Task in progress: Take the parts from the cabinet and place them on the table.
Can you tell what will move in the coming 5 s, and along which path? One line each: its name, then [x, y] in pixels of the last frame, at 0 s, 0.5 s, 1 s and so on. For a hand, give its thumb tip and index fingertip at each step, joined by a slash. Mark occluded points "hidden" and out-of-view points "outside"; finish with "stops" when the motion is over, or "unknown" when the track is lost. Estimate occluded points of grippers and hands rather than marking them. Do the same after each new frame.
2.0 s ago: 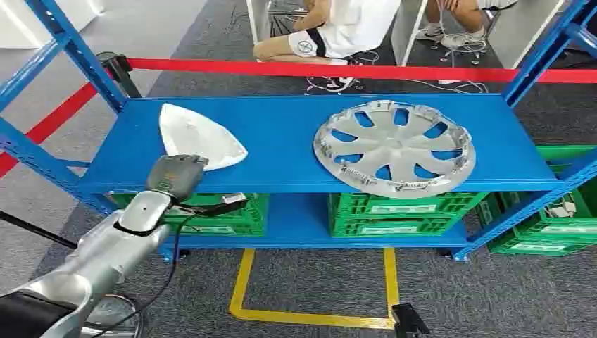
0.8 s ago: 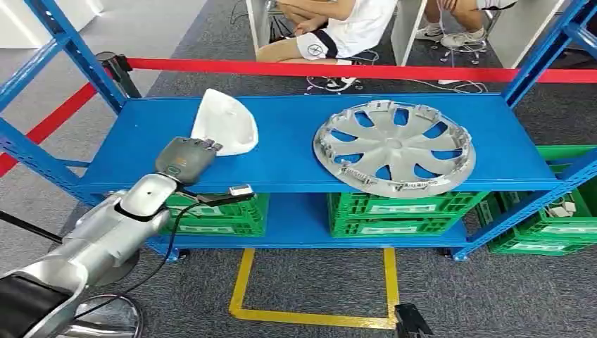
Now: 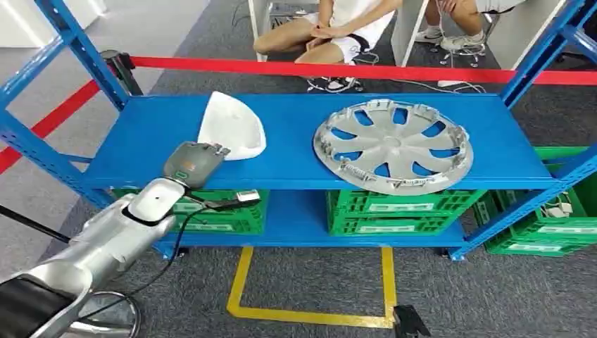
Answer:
white plastic mirror cover: [231, 129] [240, 131] [235, 130] [236, 131] [233, 135] [230, 135] [226, 134] [223, 132] [222, 128] [221, 120] [216, 110]
left robot hand: [222, 157]/[229, 150] [229, 159]/[236, 153] [225, 158]/[232, 152] [226, 159]/[232, 154] [223, 163]/[230, 157] [220, 163]/[226, 158] [217, 162]/[223, 156] [213, 160]/[220, 155] [212, 156]/[219, 150] [211, 148]/[218, 143] [206, 139]/[214, 134]

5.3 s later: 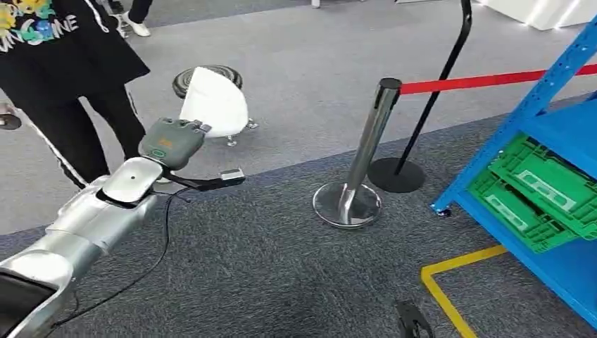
white plastic mirror cover: [214, 105] [208, 102] [213, 103] [205, 102] [194, 104] [185, 106] [184, 104] [184, 101] [183, 101] [183, 102] [192, 104]
left robot hand: [203, 134]/[211, 128] [198, 131]/[205, 125] [202, 132]/[210, 126] [196, 131]/[203, 125] [184, 133]/[192, 128] [175, 135]/[183, 129] [175, 132]/[182, 126] [175, 129]/[181, 123] [174, 129]/[181, 123] [174, 130]/[181, 124] [183, 132]/[189, 126]

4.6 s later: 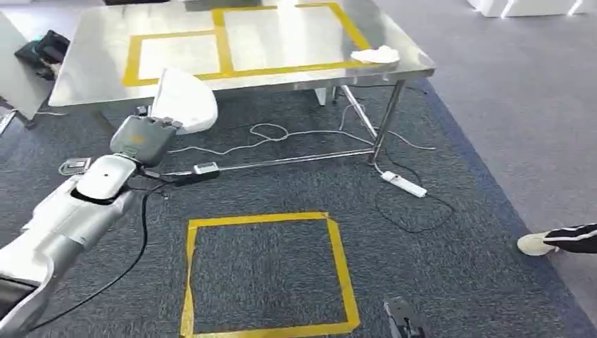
white plastic mirror cover: [183, 102] [194, 105] [193, 104] [191, 101] [196, 108] [201, 114] [217, 120] [221, 122] [217, 122] [204, 119] [205, 124]
left robot hand: [174, 130]/[181, 124] [185, 133]/[191, 127] [184, 132]/[190, 126] [182, 129]/[188, 123] [186, 135]/[192, 129] [190, 141]/[195, 134] [199, 146]/[203, 138] [201, 149]/[205, 141] [199, 152]/[202, 143] [187, 149]/[190, 141] [188, 154]/[191, 145]

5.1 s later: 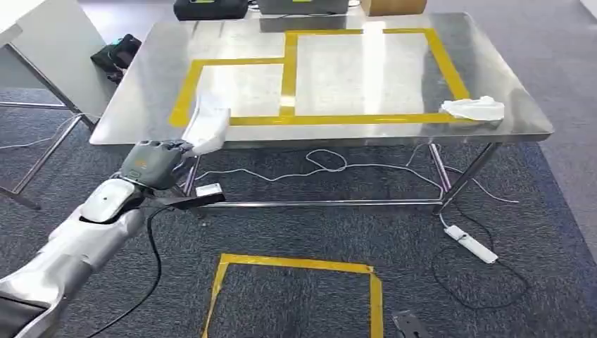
white plastic mirror cover: [206, 125] [207, 124] [207, 123] [211, 123] [223, 129] [221, 133] [243, 149] [246, 146] [221, 147] [207, 138] [211, 127]
left robot hand: [189, 155]/[192, 147] [190, 155]/[192, 145] [191, 155]/[193, 144] [194, 156]/[195, 144] [205, 161]/[205, 148] [204, 165]/[204, 151] [217, 183]/[215, 142] [222, 185]/[212, 138] [220, 187]/[212, 141] [218, 189]/[210, 143] [215, 190]/[208, 144]

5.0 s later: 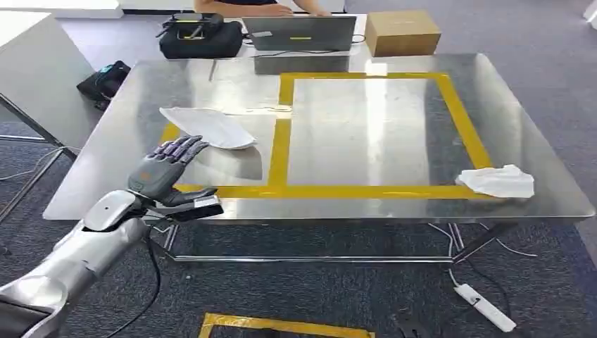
white plastic mirror cover: [211, 127] [226, 109] [229, 93] [241, 70] [236, 56] [243, 49] [259, 45] [278, 43] [355, 44] [441, 56] [527, 70]
left robot hand: [215, 190]/[208, 144] [210, 186]/[200, 142] [214, 186]/[205, 144] [191, 189]/[177, 149] [151, 220]/[136, 179] [108, 278]/[92, 248] outside outside outside outside outside

